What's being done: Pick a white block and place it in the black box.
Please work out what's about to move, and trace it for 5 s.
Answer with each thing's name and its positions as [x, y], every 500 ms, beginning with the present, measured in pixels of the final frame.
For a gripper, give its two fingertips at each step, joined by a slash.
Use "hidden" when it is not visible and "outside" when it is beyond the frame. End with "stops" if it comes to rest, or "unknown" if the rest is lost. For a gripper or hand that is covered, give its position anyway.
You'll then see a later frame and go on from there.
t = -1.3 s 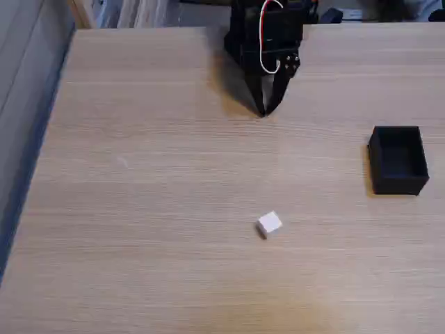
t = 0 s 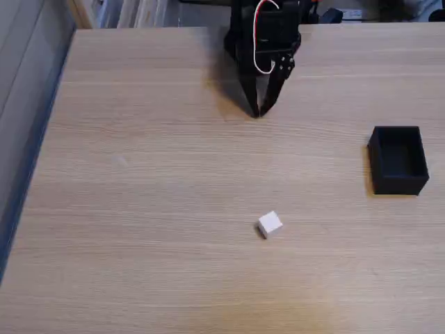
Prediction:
gripper: [260, 114]/[260, 114] [264, 108]/[265, 108] [268, 119]/[296, 118] [267, 147]/[299, 147] [264, 173]/[297, 173] [256, 194]/[291, 195] [254, 210]/[289, 212] [248, 224]/[283, 226] [252, 232]/[285, 234] [257, 230]/[279, 230] [261, 229]/[276, 229]

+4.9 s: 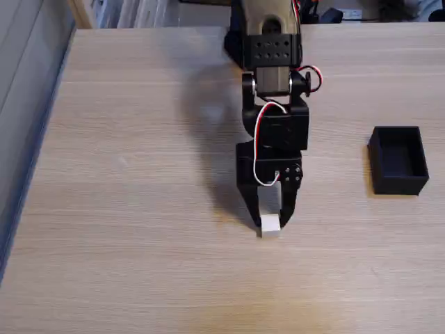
white block: [270, 225] [266, 206] [309, 156] [359, 114] [390, 121] [408, 129] [402, 154] [397, 169] [398, 173] stops
gripper: [261, 229]/[278, 229] [259, 217]/[272, 217] [293, 155]/[306, 153] [355, 116]/[368, 112] [380, 127]/[392, 122] [396, 138]/[408, 133] [403, 131]/[422, 123] [395, 122]/[397, 121] [311, 121]/[311, 121] [263, 115]/[263, 115] [258, 114]/[258, 114]

